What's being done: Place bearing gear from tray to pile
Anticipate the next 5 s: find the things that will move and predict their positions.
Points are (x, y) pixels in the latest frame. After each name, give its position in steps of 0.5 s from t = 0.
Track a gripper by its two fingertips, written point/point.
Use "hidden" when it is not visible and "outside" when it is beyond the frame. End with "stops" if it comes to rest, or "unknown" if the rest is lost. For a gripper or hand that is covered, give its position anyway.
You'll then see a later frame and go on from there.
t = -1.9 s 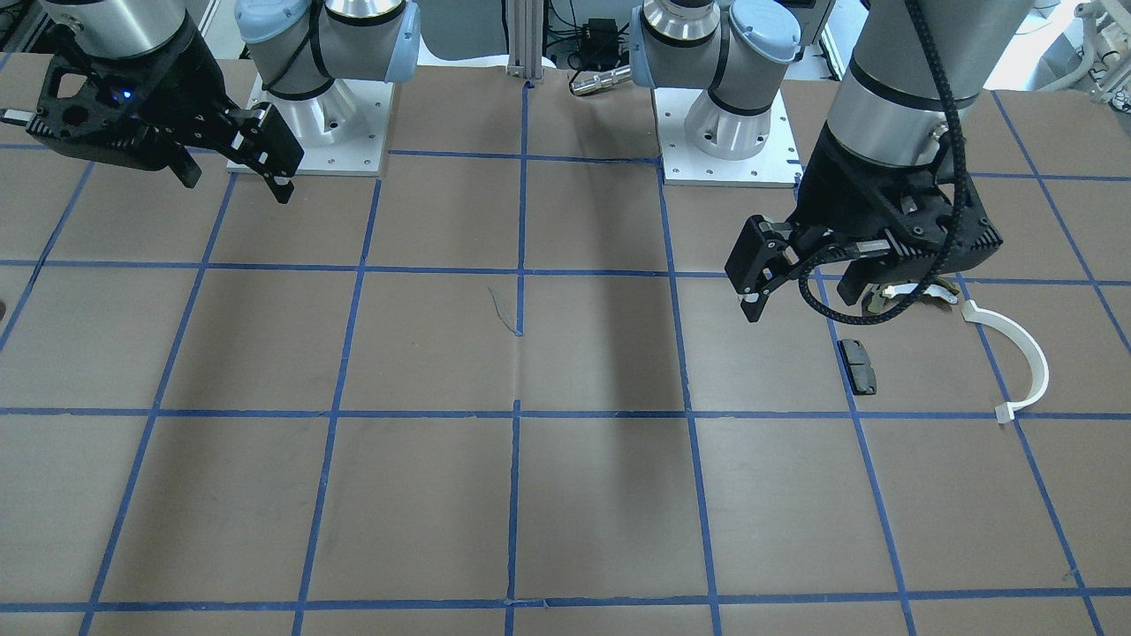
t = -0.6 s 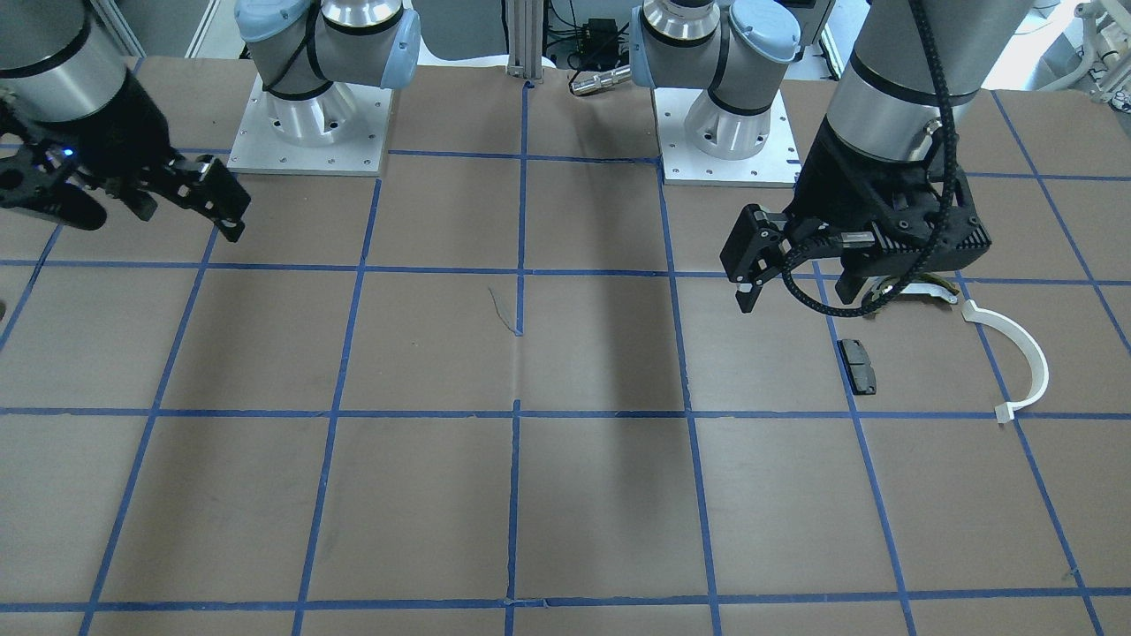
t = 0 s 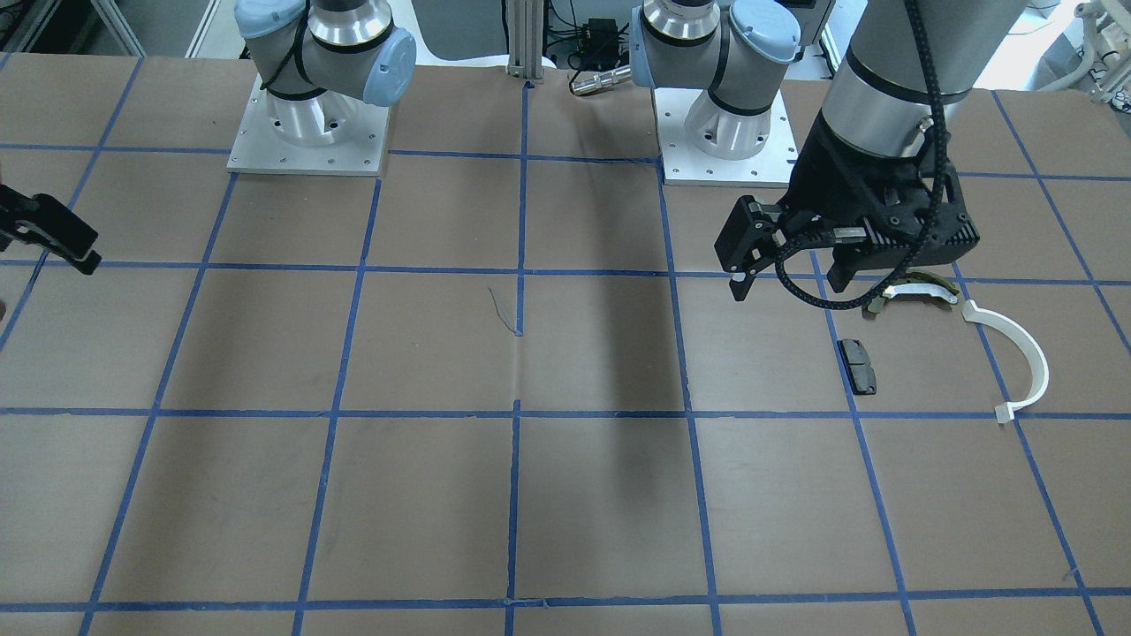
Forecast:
robot's right gripper: (89, 267)/(10, 246) outside outside outside outside outside outside outside outside outside outside

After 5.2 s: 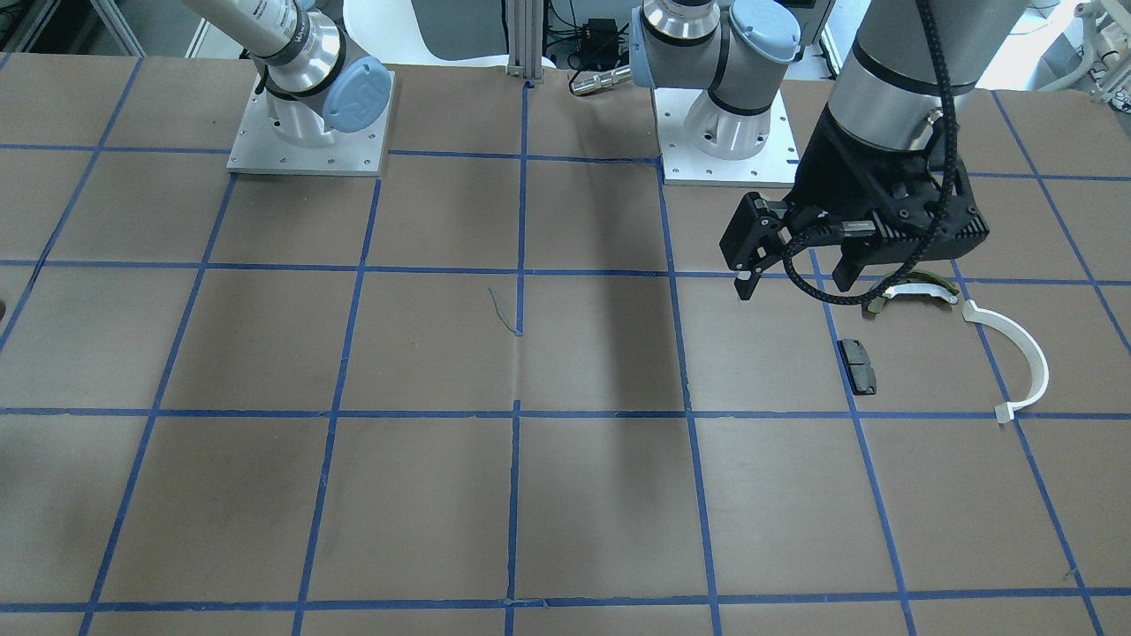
robot's left gripper: (833, 286)/(744, 293) (834, 286)/(745, 293) (833, 286)/(744, 294) (833, 286)/(744, 293) (834, 286)/(745, 293) (828, 308)/(742, 316) (786, 360)/(709, 368) (687, 387)/(619, 397) (593, 374)/(530, 385) (564, 364)/(503, 372) (558, 366)/(505, 372)
robot's right gripper: outside (17, 438)/outside (265, 435)/(245, 433) (424, 397)/(405, 396) (499, 379)/(482, 379) (534, 377)/(518, 377) (541, 364)/(507, 364) (460, 361)/(394, 359) (245, 361)/(174, 354) (63, 334)/outside outside

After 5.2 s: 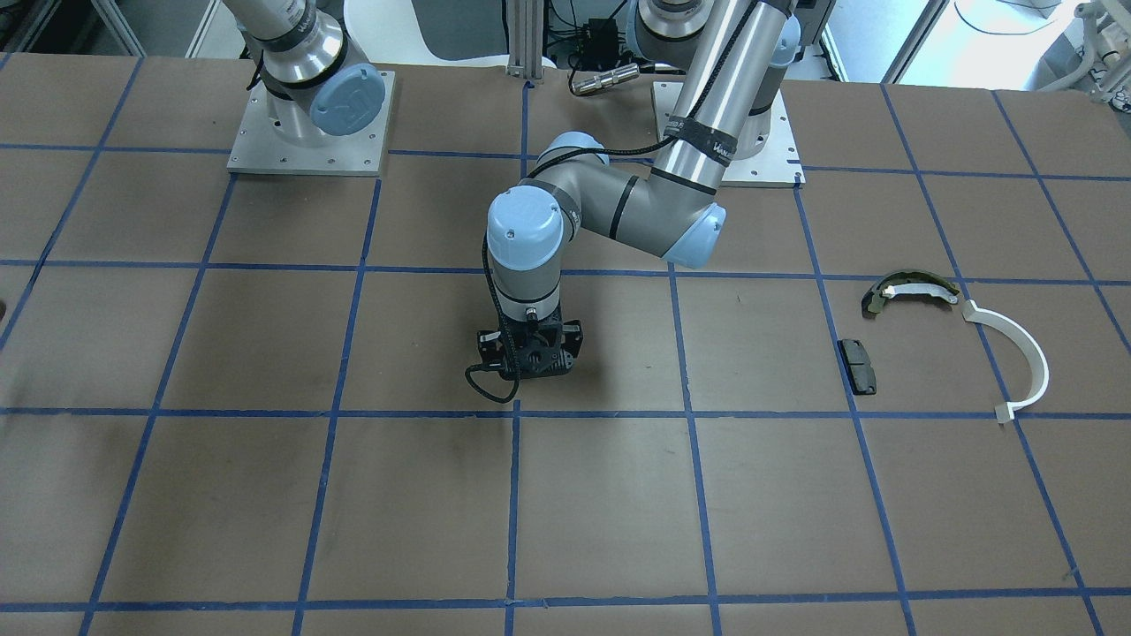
robot's left gripper: (549, 369)/(513, 373) (545, 375)/(525, 377) (650, 395)/(628, 397) (818, 382)/(795, 385) (919, 359)/(899, 363) (915, 372)/(896, 376) (921, 368)/(885, 376) (937, 327)/(872, 337) (866, 249)/(783, 254) (789, 238)/(704, 238) (782, 249)/(699, 248)
robot's right gripper: outside outside outside outside outside outside outside outside (16, 373)/outside (184, 359)/(168, 357) (335, 355)/(320, 352)

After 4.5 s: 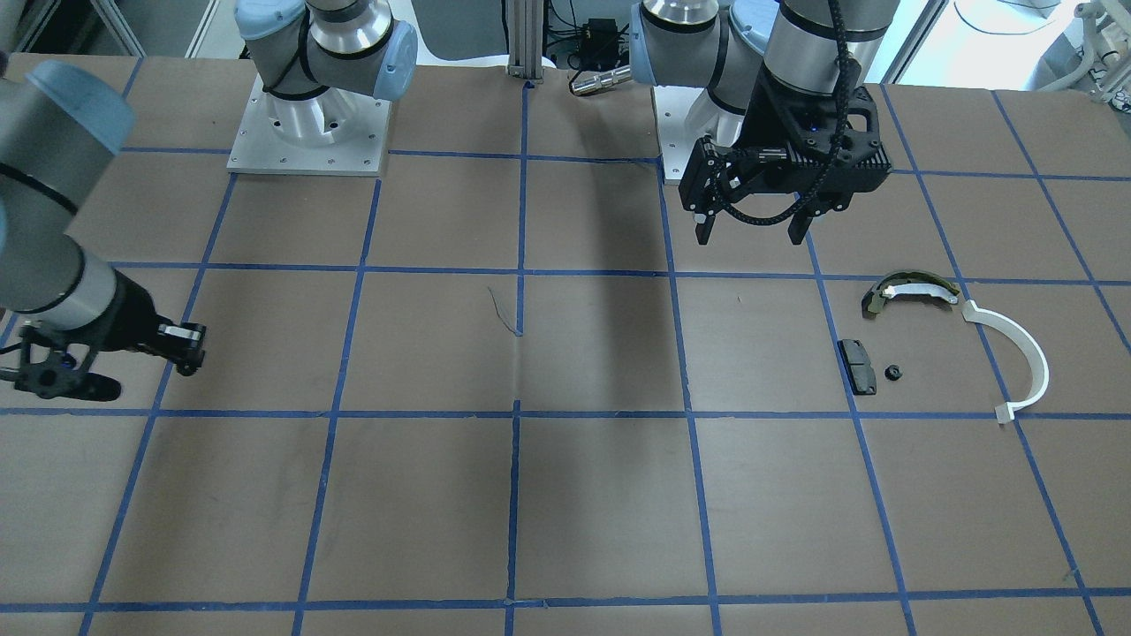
small black bearing gear: (187, 369) hidden hidden hidden hidden (518, 366) (518, 366) (518, 366) hidden hidden hidden
robot's left gripper: (788, 240)/(704, 239) (782, 249)/(698, 249) (782, 251)/(699, 251) (781, 255)/(699, 256) (774, 262)/(693, 263) (730, 279)/(654, 283) (622, 313)/(553, 318) (557, 344)/(496, 347) (537, 364)/(481, 365) (518, 373)/(498, 373) (514, 366)/(493, 366)
robot's right gripper: (198, 359)/(181, 356) (346, 353)/(331, 350) (460, 345)/(446, 342) (520, 355)/(506, 353) (530, 358)/(503, 352) (513, 366)/(452, 354) (387, 354)/(320, 340) (296, 292)/(226, 278) (255, 235)/(176, 219) (278, 244)/(196, 229) (288, 258)/(206, 242)

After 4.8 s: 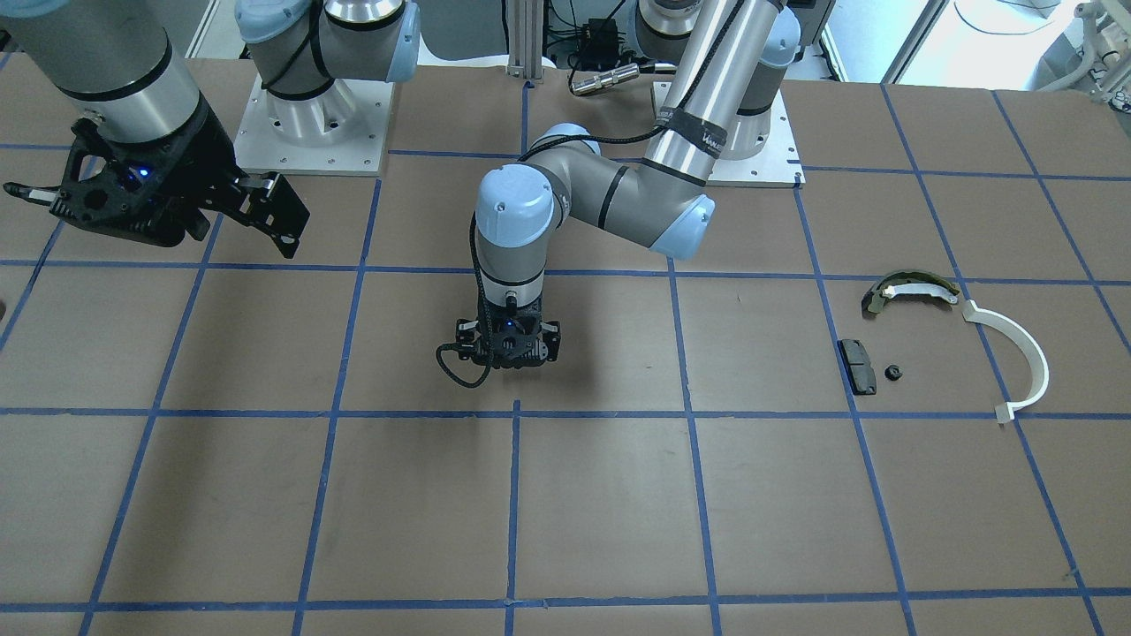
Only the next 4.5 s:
robot's left gripper: (516, 371)/(496, 370) (532, 345)/(509, 345) (719, 369)/(697, 372) (907, 374)/(886, 377) (940, 383)/(922, 388) (932, 374)/(910, 379) (969, 363)/(911, 375) (952, 314)/(879, 323) (887, 244)/(802, 250) (833, 254)/(745, 253)
robot's right gripper: (290, 250)/(209, 234) (277, 265)/(192, 248) (272, 231)/(186, 215) (301, 208)/(219, 195) (296, 205)/(213, 192) (296, 208)/(212, 195) (299, 206)/(215, 193) (304, 197)/(222, 184) stops

